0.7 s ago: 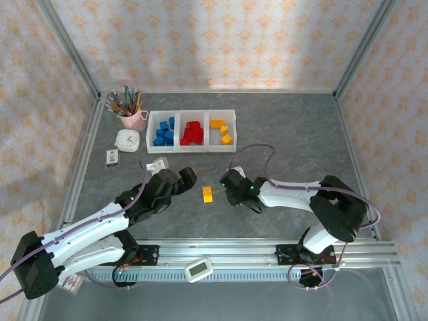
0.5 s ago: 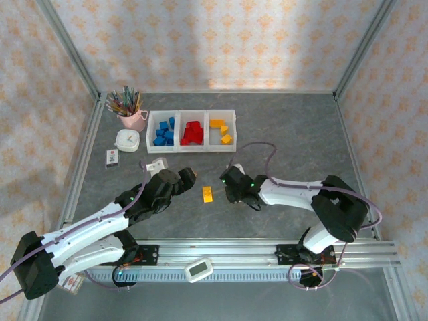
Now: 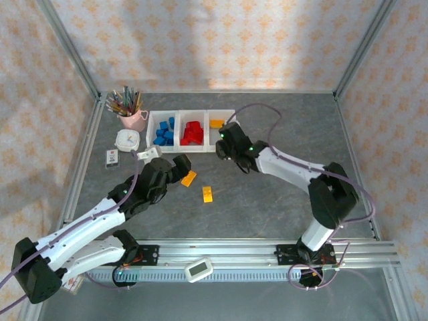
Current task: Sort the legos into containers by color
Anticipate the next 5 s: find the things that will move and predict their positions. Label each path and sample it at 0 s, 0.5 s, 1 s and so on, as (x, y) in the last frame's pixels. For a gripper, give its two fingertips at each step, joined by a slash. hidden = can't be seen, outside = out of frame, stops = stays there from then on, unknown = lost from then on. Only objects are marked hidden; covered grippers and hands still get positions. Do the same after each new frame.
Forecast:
long yellow lego brick: (207, 194) (207, 194) (207, 194) (207, 194) (207, 194) hidden hidden hidden hidden hidden (213, 125)
robot's left gripper: (164, 169)/(184, 158) (160, 161)/(182, 151) (160, 158)/(181, 148) (155, 172)/(175, 161) (150, 184)/(169, 172) (149, 184)/(168, 172) (149, 185)/(168, 173) (155, 174)/(175, 163) (158, 165)/(179, 154) (155, 163)/(175, 151) (145, 174)/(164, 161)
robot's right gripper: (221, 147)/(228, 146) (215, 127)/(223, 127) (214, 126)/(227, 125) (212, 161)/(228, 158) (202, 196)/(220, 190) (201, 197)/(213, 193) (206, 192)/(212, 190) (214, 137)/(220, 137) (211, 121)/(222, 120) (211, 129)/(225, 128) (195, 164)/(212, 160)

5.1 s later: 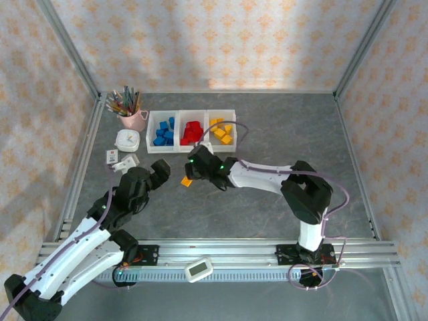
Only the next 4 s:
long yellow lego brick: (189, 179) hidden hidden hidden hidden hidden hidden (220, 131) (220, 131)
robot's left gripper: (143, 176)/(163, 163) (138, 181)/(156, 168) (137, 182)/(156, 168) (138, 182)/(157, 169) (138, 182)/(157, 168) (143, 179)/(163, 166) (155, 166)/(175, 154) (135, 154)/(156, 141) (108, 169)/(131, 159)
robot's right gripper: (191, 168)/(209, 164) (184, 177)/(204, 174) (184, 176)/(202, 173) (192, 179)/(207, 176) (197, 180)/(204, 179) (206, 149)/(213, 149) (217, 124)/(226, 125) (237, 113)/(262, 118) (304, 158)/(325, 170)

